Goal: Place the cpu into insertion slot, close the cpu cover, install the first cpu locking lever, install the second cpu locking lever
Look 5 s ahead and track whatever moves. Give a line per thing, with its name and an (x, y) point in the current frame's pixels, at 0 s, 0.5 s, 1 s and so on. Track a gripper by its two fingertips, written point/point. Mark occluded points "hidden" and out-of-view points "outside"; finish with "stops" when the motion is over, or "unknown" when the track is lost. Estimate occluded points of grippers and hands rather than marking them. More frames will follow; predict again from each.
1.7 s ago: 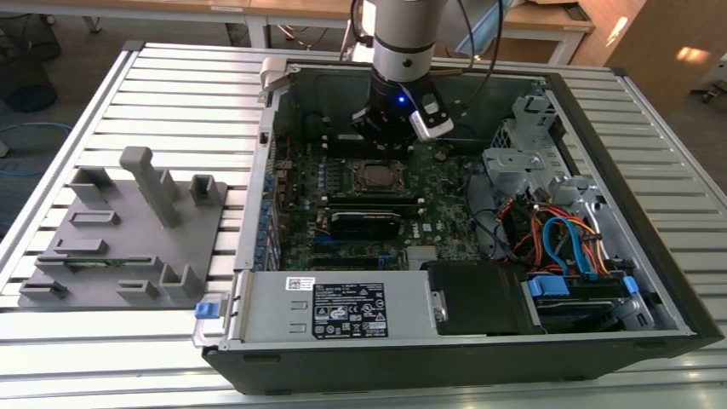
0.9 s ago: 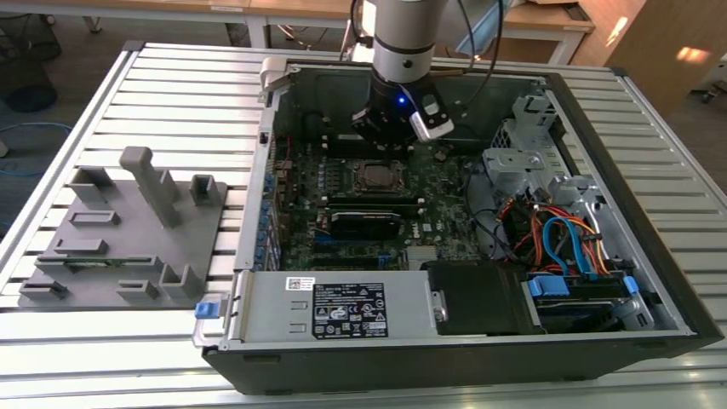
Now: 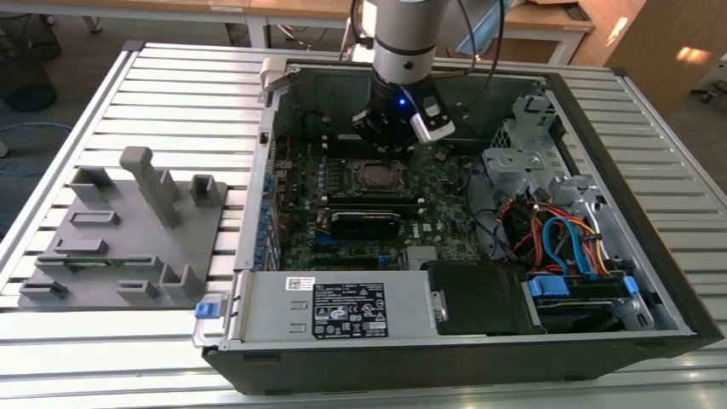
gripper: (389, 161)/(389, 161) (390, 156)/(390, 156) (391, 156)/(391, 156) (391, 159)/(391, 159) (392, 162)/(392, 162) (392, 160)/(392, 160) (393, 157)/(393, 157) (394, 162)/(393, 162) (394, 167)/(394, 167) (395, 173)/(395, 173) (395, 174)/(395, 174)

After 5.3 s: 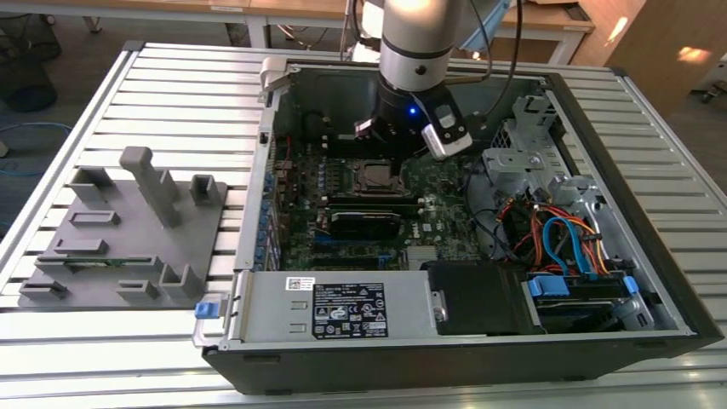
gripper: (395, 174)/(395, 174) (395, 174)/(395, 174) (395, 176)/(395, 176) (395, 180)/(395, 180) (395, 181)/(394, 181) (390, 182)/(390, 182) (385, 183)/(385, 183) (381, 186)/(381, 186) (373, 187)/(373, 187) stops

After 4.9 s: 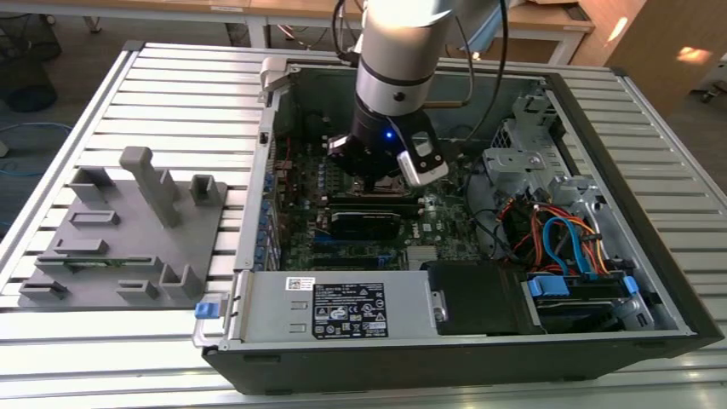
gripper: (370, 191)/(370, 191) (365, 190)/(365, 190) (362, 191)/(361, 191) (360, 191)/(360, 191) (359, 193)/(359, 193) stops

